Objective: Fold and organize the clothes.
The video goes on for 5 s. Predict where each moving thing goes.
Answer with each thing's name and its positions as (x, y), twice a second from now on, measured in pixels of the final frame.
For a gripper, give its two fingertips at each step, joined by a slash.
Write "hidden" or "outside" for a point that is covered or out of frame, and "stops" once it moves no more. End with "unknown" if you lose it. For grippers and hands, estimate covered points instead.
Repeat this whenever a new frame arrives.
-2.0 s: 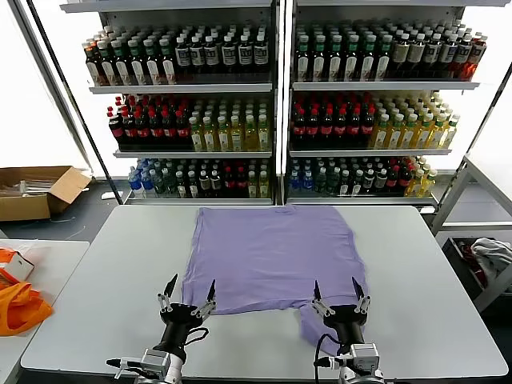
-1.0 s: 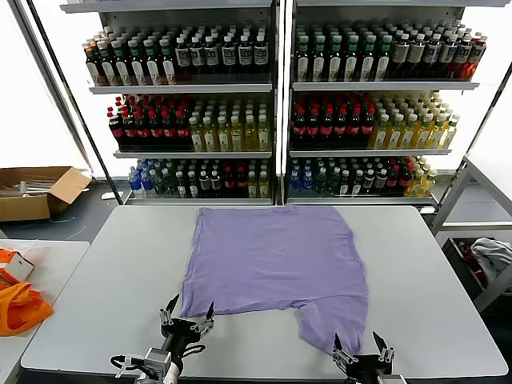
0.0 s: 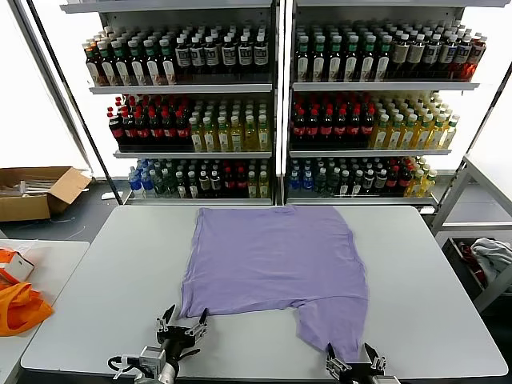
purple T-shirt: (278, 265) (278, 264) (276, 263) (274, 256) (272, 247) stops
robot's left gripper: (178, 305)/(206, 309) (193, 309)/(202, 310) (197, 303)/(198, 304) (195, 277)/(196, 277) (198, 260)/(200, 260) (201, 254)/(203, 254) (196, 250)/(207, 250) (184, 254)/(212, 255) (177, 257)/(207, 259) (174, 260)/(203, 262) (173, 264)/(202, 266)
robot's right gripper: (361, 354)/(329, 355) (349, 353)/(338, 353) (344, 333)/(341, 333) (347, 282)/(345, 282) (342, 252)/(340, 252) (333, 246)/(330, 246) (332, 237)/(319, 235) (349, 244)/(321, 238) (367, 265)/(337, 260) (370, 274)/(340, 270) (366, 278)/(339, 276)

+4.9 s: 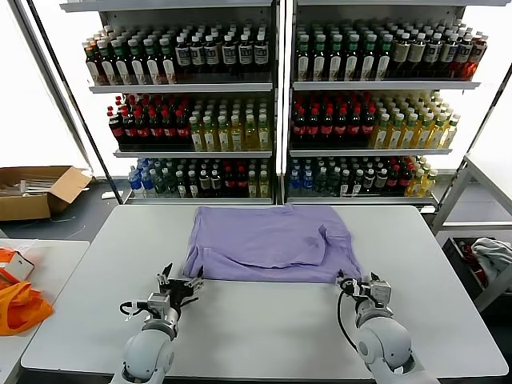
purple T-shirt: (270, 244) (271, 245) (273, 247) (274, 248) (276, 262) (279, 276) (279, 290) (275, 298) stops
robot's left gripper: (173, 263)/(203, 265) (182, 268)/(199, 270) (191, 274)/(193, 274) (191, 272)/(192, 272) (186, 277)/(188, 277) (180, 305)/(182, 305) (168, 323)/(170, 323) (165, 326)/(172, 327) (162, 291)/(191, 295) (180, 252)/(211, 262) (180, 242)/(208, 249)
robot's right gripper: (369, 277)/(339, 274) (358, 282)/(345, 281) (350, 284)/(347, 284) (346, 286)/(344, 286) (356, 290)/(353, 290) (373, 314)/(370, 314) (382, 329)/(377, 329) (400, 335)/(373, 333) (402, 288)/(364, 287) (348, 231)/(320, 241) (341, 215)/(315, 223)

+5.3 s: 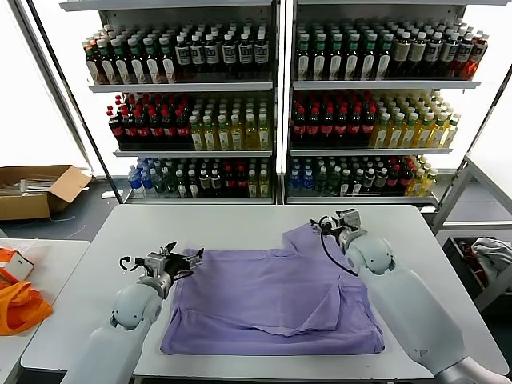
purple T-shirt: (274, 299) (273, 299) (272, 298) (270, 296) (268, 295) (268, 294) (266, 295) (267, 306) (268, 311) stops
robot's left gripper: (178, 242)/(204, 248) (177, 247)/(203, 252) (184, 253)/(201, 256) (193, 257)/(195, 258) (194, 251)/(196, 252) (193, 244)/(194, 245) (187, 249)/(189, 250) (188, 267)/(189, 267) (187, 278)/(189, 278) (188, 286)/(190, 286) (184, 281)/(200, 286)
robot's right gripper: (336, 216)/(311, 223) (331, 227)/(306, 232) (328, 235)/(310, 237) (321, 242)/(318, 243) (319, 237)/(317, 237) (324, 222)/(323, 222) (333, 236)/(331, 236) (345, 263)/(343, 263) (351, 280)/(349, 280) (349, 293)/(347, 293) (356, 298)/(346, 299)

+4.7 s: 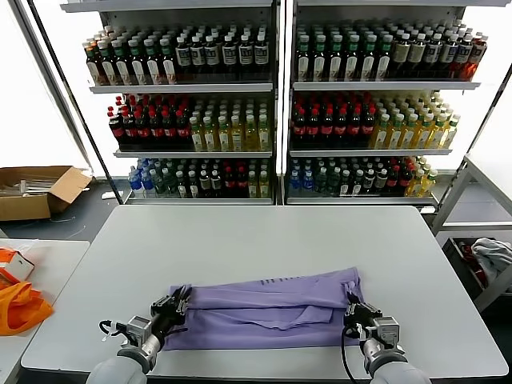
purple T-shirt: (270, 313) (271, 313) (271, 313) (271, 313) (271, 313) (270, 314) (245, 311) (165, 301) (152, 300) (162, 301) (169, 301)
robot's left gripper: (187, 285)/(193, 287) (179, 278)/(203, 285) (167, 281)/(198, 288) (165, 291)/(197, 292) (164, 298)/(192, 297) (178, 304)/(187, 304) (168, 294)/(170, 295) (75, 270)/(78, 270) (64, 260)/(67, 260) (159, 276)/(161, 276) (196, 274)/(198, 274)
robot's right gripper: (350, 296)/(348, 297) (360, 298)/(342, 300) (388, 270)/(353, 272) (401, 257)/(365, 256) (397, 255)/(361, 256) (397, 253)/(361, 254) (394, 249)/(359, 249) (390, 244)/(355, 244) (384, 244)/(349, 244) (386, 253)/(350, 253) (381, 261)/(346, 261)

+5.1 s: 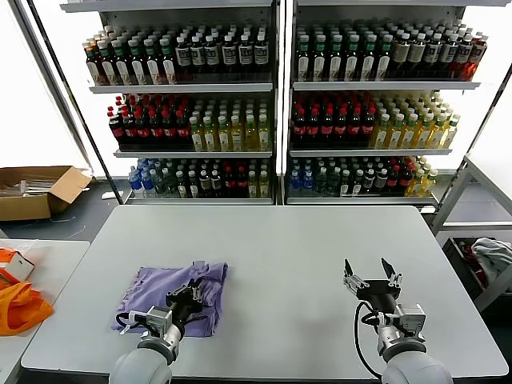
purple T-shirt: (170, 301) (179, 302) (179, 302) (179, 302) (179, 302) (179, 302) (180, 302) (187, 301) (175, 296) (100, 280) (117, 269)
robot's left gripper: (201, 274)/(203, 274) (218, 281)/(228, 283) (210, 264)/(238, 263) (143, 263)/(174, 260) (122, 278)/(154, 278) (126, 285)/(157, 284) (139, 290)/(167, 287) (154, 291)/(165, 289) (150, 286)/(152, 285) (69, 259)/(71, 258) (112, 244)/(114, 244)
robot's right gripper: (381, 263)/(346, 263) (380, 265)/(345, 266) (371, 263)/(337, 264) (363, 261)/(329, 264) (362, 261)/(328, 264) (361, 263)/(327, 267) (359, 264)/(326, 268) (360, 265)/(326, 269) (359, 263)/(325, 267) (351, 260)/(318, 265) (356, 265)/(323, 269)

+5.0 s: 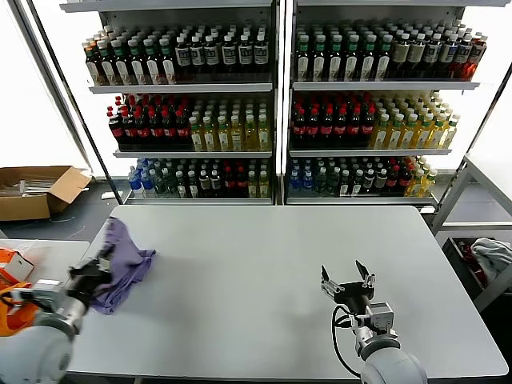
purple T-shirt: (117, 269) (183, 284) (204, 288) (225, 291) (229, 292) (229, 292) (230, 292) (236, 291) (255, 289) (267, 287) (267, 287)
robot's left gripper: (112, 244)/(114, 244) (219, 276)/(221, 276) (250, 271)/(253, 272) (239, 258)/(260, 260) (194, 258)/(224, 260) (177, 264)/(208, 263) (173, 268)/(205, 267) (169, 270)/(201, 268) (170, 272)/(202, 270) (172, 276)/(205, 274) (175, 281)/(208, 279)
robot's right gripper: (356, 265)/(323, 269) (362, 274)/(328, 277) (355, 279)/(322, 282) (335, 282)/(303, 283) (302, 286)/(273, 284) (284, 298)/(255, 295) (273, 305)/(257, 303) (279, 297)/(277, 297) (314, 287)/(310, 288) (316, 280)/(293, 286) (308, 285)/(277, 297)

